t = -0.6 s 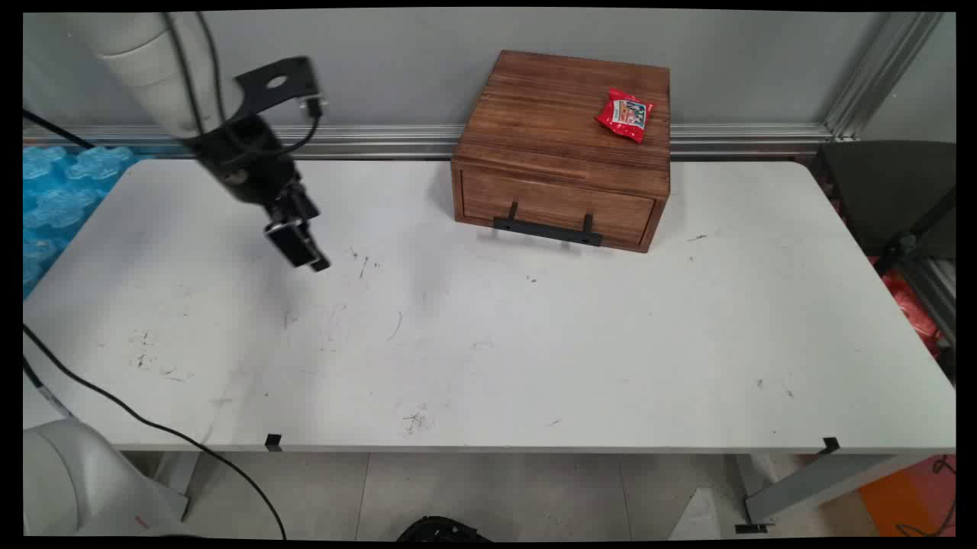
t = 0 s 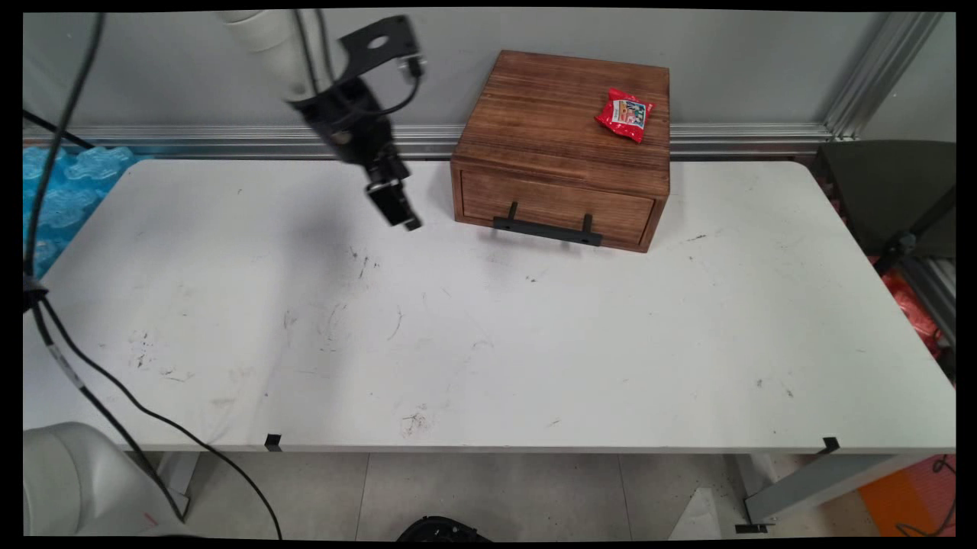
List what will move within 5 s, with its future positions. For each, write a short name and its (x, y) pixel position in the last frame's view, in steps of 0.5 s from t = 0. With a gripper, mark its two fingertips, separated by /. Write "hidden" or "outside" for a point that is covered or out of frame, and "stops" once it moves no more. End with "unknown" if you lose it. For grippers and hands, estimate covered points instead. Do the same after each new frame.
wooden drawer with black handle: (565, 165) (565, 165) (565, 165) (565, 165) (565, 165) (565, 165) (565, 165) (564, 169) (563, 174) (562, 181) (559, 192)
robot gripper: (412, 227)/(400, 191) (450, 235)/(441, 198) (488, 244)/(482, 206) (520, 251)/(516, 213) (526, 258)/(521, 219) (530, 265)/(526, 225) (534, 274)/(530, 231) (537, 284)/(532, 238) (538, 293)/(533, 244) (537, 303)/(531, 253) (533, 317)/(529, 266)

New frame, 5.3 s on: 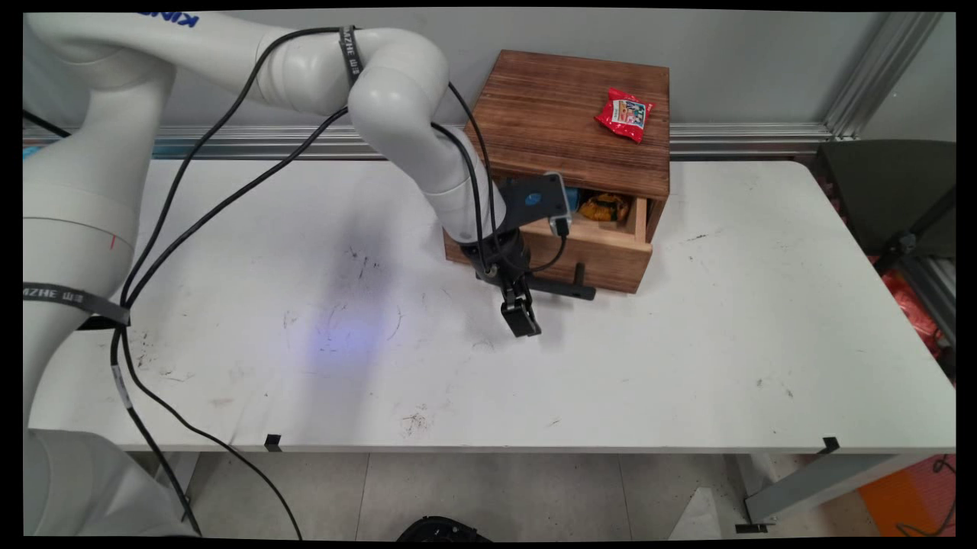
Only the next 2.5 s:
wooden drawer with black handle: (557, 201) (554, 214) (551, 230) (547, 247) (543, 263) (540, 276)
blue box: (542, 195) (538, 207) (535, 222) (530, 237) (526, 252) (524, 264)
yellow snack packet: (603, 206) (602, 220) (600, 237) (598, 255) (596, 271) (594, 284)
robot gripper: (530, 332)/(527, 279) (530, 352)/(525, 296) (528, 379)/(523, 319) (526, 405)/(521, 342) (520, 430)/(514, 364) (514, 450)/(510, 381)

